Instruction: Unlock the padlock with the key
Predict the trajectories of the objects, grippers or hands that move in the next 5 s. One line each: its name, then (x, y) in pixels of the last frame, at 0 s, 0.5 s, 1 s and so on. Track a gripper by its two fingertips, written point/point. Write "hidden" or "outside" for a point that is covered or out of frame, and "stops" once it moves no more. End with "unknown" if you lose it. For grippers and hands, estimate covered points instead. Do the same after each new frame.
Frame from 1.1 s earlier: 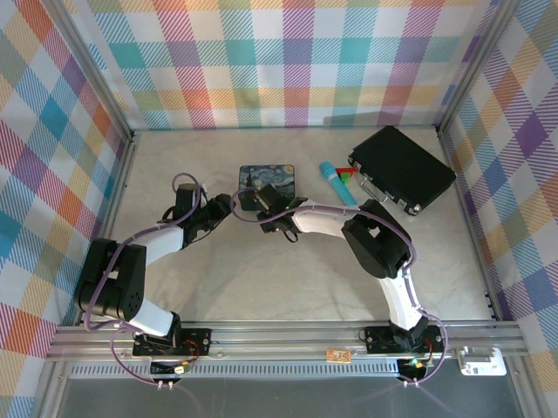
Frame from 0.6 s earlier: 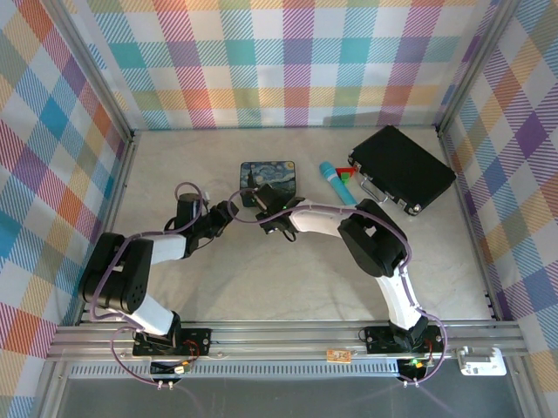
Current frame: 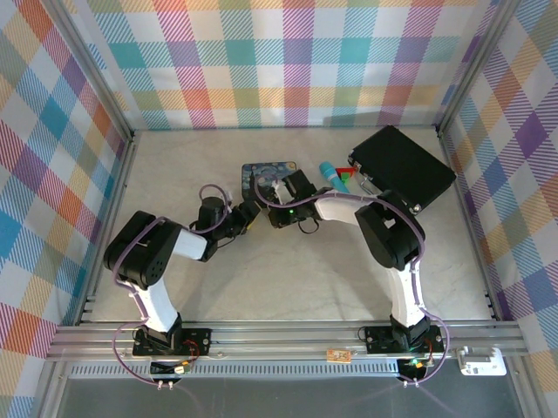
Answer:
small black padlock: hidden (271, 214) (273, 215) (274, 215) (275, 215) (276, 215) (276, 216) (274, 214) (271, 211) (263, 211) (252, 213)
small silver keys on a ring: hidden (276, 228) (278, 228) (278, 228) (279, 228) (279, 227) (281, 226) (280, 225) (277, 220) (269, 219) (257, 222)
robot's left gripper: (255, 216)/(260, 208) (259, 209)/(264, 202) (265, 212)/(269, 207) (269, 208)/(269, 207) (270, 208)/(271, 206) (271, 206)/(272, 206) (271, 206)/(272, 205) (271, 205)/(271, 204) (265, 201)/(266, 201) (256, 198)/(256, 197) (242, 202)/(242, 202)
robot's right gripper: (271, 221)/(273, 220) (270, 224)/(271, 223) (270, 223)/(271, 223) (270, 224)/(272, 224) (271, 223)/(272, 223) (270, 223)/(275, 222) (285, 198)/(302, 198) (290, 184)/(307, 188) (294, 185)/(305, 191) (292, 186)/(302, 193) (290, 186)/(307, 195)

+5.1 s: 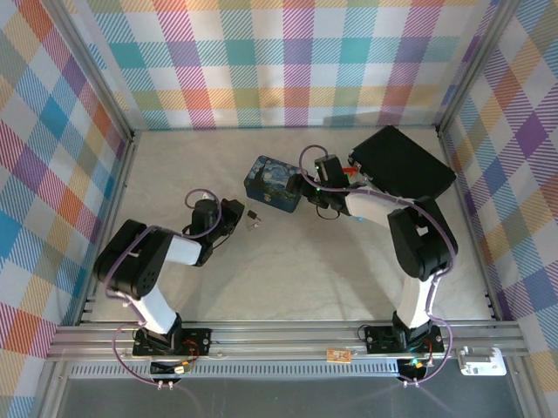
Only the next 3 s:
small black padlock: (250, 213) (255, 242) stops
small silver keys on a ring: (255, 223) (261, 249) (265, 251) stops
robot's left gripper: (243, 204)/(243, 204) (251, 231)/(251, 230) (247, 233)/(260, 224) (196, 209)/(220, 195) (165, 212)/(191, 199) (166, 212)/(193, 205) (172, 208)/(201, 204)
robot's right gripper: (290, 186)/(309, 195) (307, 191)/(335, 193) (343, 203)/(372, 206) (378, 204)/(407, 211) (379, 201)/(407, 205) (371, 203)/(399, 205) (369, 200)/(398, 201)

